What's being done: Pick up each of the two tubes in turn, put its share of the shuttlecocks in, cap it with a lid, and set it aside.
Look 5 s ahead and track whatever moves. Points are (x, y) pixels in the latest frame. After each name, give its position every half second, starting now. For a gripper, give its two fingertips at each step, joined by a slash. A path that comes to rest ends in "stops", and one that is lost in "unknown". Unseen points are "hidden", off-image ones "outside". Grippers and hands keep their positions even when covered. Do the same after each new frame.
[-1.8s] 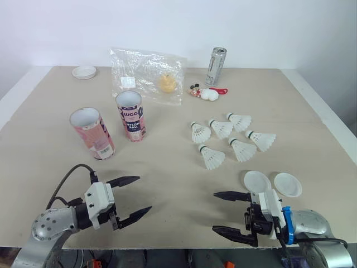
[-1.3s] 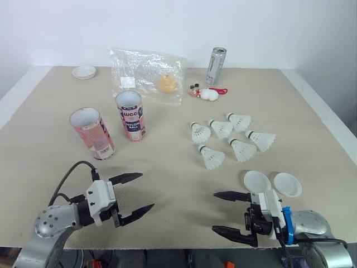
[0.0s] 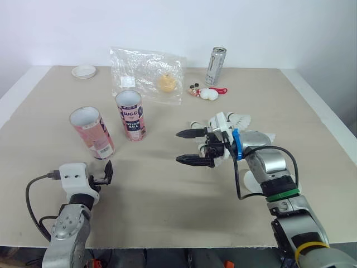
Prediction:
pink shuttlecock tube: (94, 134) (95, 132) (96, 130) (95, 128) (108, 133) (130, 143) (151, 154) (158, 157) (160, 157) (161, 156) (164, 155)
white shuttlecock: (211, 156) (211, 156) (211, 156) (211, 156) (212, 157) (213, 157) (213, 157) (214, 157) (211, 156) (209, 136) (199, 130)
white shuttlecock: hidden (242, 150) (242, 150) (242, 150) (243, 150) (243, 150) (244, 150) (246, 151) stops
left gripper: (81, 163)/(110, 160) (87, 154)/(115, 153) (91, 145)/(118, 145) (93, 140)/(118, 140) (105, 144)/(123, 147) (124, 150)/(135, 162) (143, 157)/(146, 176) (148, 159)/(149, 179) (150, 158)/(151, 178) (151, 157)/(153, 177) (154, 157)/(156, 178)
right gripper: (176, 135)/(176, 159) (174, 132)/(173, 156) (174, 131)/(173, 155) (175, 131)/(174, 155) (184, 137)/(179, 159) (198, 148)/(188, 165) (213, 158)/(197, 172) (214, 158)/(197, 167) (211, 158)/(201, 162) (211, 141)/(208, 145) (202, 132)/(202, 140)

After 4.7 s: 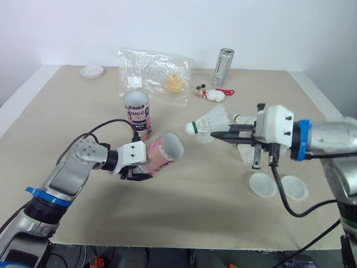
white shuttlecock: (209, 124) (193, 134) (178, 144) (173, 148) (169, 148) (166, 147) (165, 147) (165, 147) (165, 146) (168, 145) hidden
white shuttlecock: (205, 133) (206, 133) (206, 133) (204, 133) (200, 132) (196, 131) (194, 127) (191, 122) (199, 97) (181, 130) (171, 143)
white shuttlecock: (248, 151) (249, 152) (250, 152) (247, 151) (242, 149) (238, 147) (237, 147) (237, 147) (239, 147) (244, 149) (244, 149)
white plastic lid: (263, 185) (264, 185) (264, 186) (262, 185) hidden hidden (253, 179) (253, 179) (254, 180) (259, 182) (259, 182)
left gripper: (152, 156)/(153, 176) (156, 158)/(157, 179) (159, 159)/(160, 180) (157, 159)/(158, 180) (153, 158)/(155, 179) (150, 158)/(152, 179) (150, 158)/(152, 179) (150, 158)/(152, 179) (151, 157)/(154, 178) (155, 156)/(157, 178) (155, 156)/(157, 178)
right gripper: (213, 130)/(210, 134) (195, 133)/(197, 143) (189, 130)/(189, 147) (216, 114)/(202, 131) (204, 123)/(188, 134) (193, 130)/(179, 135) (188, 129)/(182, 130) (186, 124)/(181, 127) (202, 106)/(199, 111) (187, 138)/(185, 142) (178, 137)/(182, 155)

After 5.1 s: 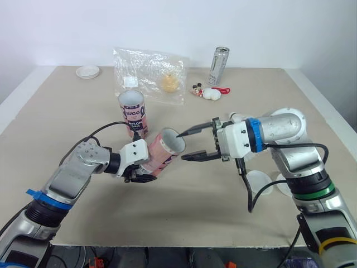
pink shuttlecock tube: (163, 152) (165, 155) (172, 154) (179, 153) stops
white shuttlecock: (169, 145) (172, 149) (179, 148) (187, 148) (187, 148) (186, 148) (186, 148) hidden hidden hidden hidden
white shuttlecock: (244, 149) (246, 150) (247, 150) (247, 150) (245, 147) (234, 132) (223, 118) (208, 124) (189, 142) (185, 147) (185, 148)
left gripper: (155, 156)/(157, 178) (156, 157)/(158, 179) (162, 156)/(162, 177) (169, 156)/(170, 177) stops
right gripper: (176, 136)/(181, 157) (232, 129)/(220, 147) (249, 147)/(231, 157) (247, 154)/(229, 161) (243, 151)/(227, 154) (233, 138)/(222, 142) (223, 126)/(218, 129) (211, 123)/(212, 136) (197, 127)/(204, 155) (190, 134)/(194, 152) (185, 141)/(186, 145)

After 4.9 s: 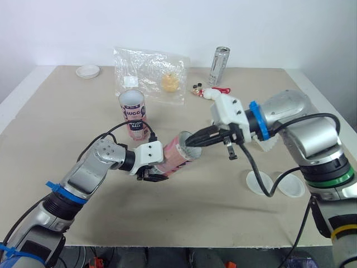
pink shuttlecock tube: (178, 154) (177, 153) (177, 153) (176, 153) (179, 156) (182, 160) (183, 160) (183, 160) (183, 159) stops
white plastic lid: (260, 183) (260, 183) (260, 183) (260, 183) (260, 183) (260, 183) (260, 182) (259, 182) (245, 171) (223, 152) (200, 134)
left gripper: (168, 156)/(169, 178) (168, 156)/(169, 178) (168, 156)/(169, 177) (167, 156)/(169, 177) (174, 159)/(179, 179) (181, 162)/(188, 181) (182, 163)/(191, 182) (183, 163)/(192, 182) (183, 163)/(192, 182) (184, 162)/(193, 180) (184, 160)/(193, 179)
right gripper: (185, 141)/(186, 145) (184, 141)/(185, 144) (184, 140)/(185, 144) (183, 140)/(184, 143) (213, 150)/(213, 159) (242, 160)/(241, 174) (250, 164)/(249, 177) (252, 167)/(252, 177) (239, 156)/(239, 164) (215, 136)/(216, 143) (192, 117)/(193, 121)

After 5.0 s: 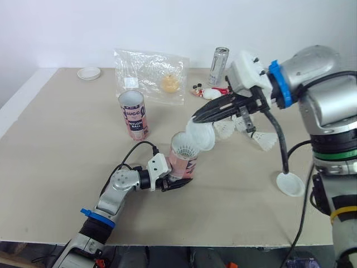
pink shuttlecock tube: (184, 157) (183, 156) (182, 156) (182, 156) (182, 156) (182, 156) (181, 155) (180, 156) (178, 156) stops
white plastic lid: (200, 134) (191, 138) (186, 139) (185, 140) (184, 141) (184, 142) (182, 142) (181, 142) (179, 143) (176, 143) (176, 145)
left gripper: (184, 160)/(193, 179) (183, 160)/(192, 178) (182, 160)/(191, 178) (182, 160)/(191, 178) (182, 160)/(191, 178) (182, 159)/(191, 178) (181, 159)/(190, 177) (180, 159)/(189, 177) (178, 159)/(187, 177) stops
right gripper: (192, 117)/(193, 121) (182, 123)/(183, 127) (177, 124)/(180, 133) (176, 121)/(182, 138) (176, 120)/(184, 141) (181, 128)/(182, 133) (176, 136)/(176, 140) (173, 140)/(174, 143) (170, 141)/(171, 145) (166, 142)/(167, 146) (164, 145)/(165, 149)

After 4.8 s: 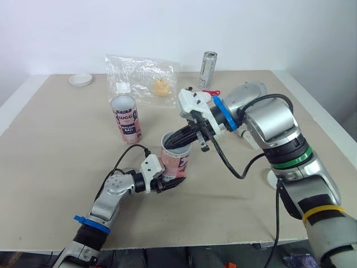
pink shuttlecock tube: (176, 157) (176, 159) (179, 157) (177, 159) (175, 159) (176, 159) (168, 161) (168, 163) (167, 164) (166, 165) (170, 161)
white plastic lid: (176, 144) (176, 146) (180, 144) (178, 145) (176, 145) (177, 145) (166, 148) (166, 150) (165, 151) (164, 153) (170, 148)
left gripper: (177, 159)/(186, 178) (177, 160)/(186, 179) (179, 160)/(188, 179) (176, 159)/(187, 183) (168, 160)/(176, 185) (160, 162)/(168, 189) (156, 165)/(165, 193) (154, 168)/(163, 196) stops
right gripper: (164, 144)/(165, 148) (163, 146)/(165, 150) (191, 129)/(192, 132) (213, 141)/(209, 159) (201, 157)/(196, 180) (189, 161)/(186, 186) (180, 164)/(178, 189) (174, 163)/(171, 189) (168, 162)/(164, 190) (162, 165)/(159, 190) (163, 164)/(159, 187)

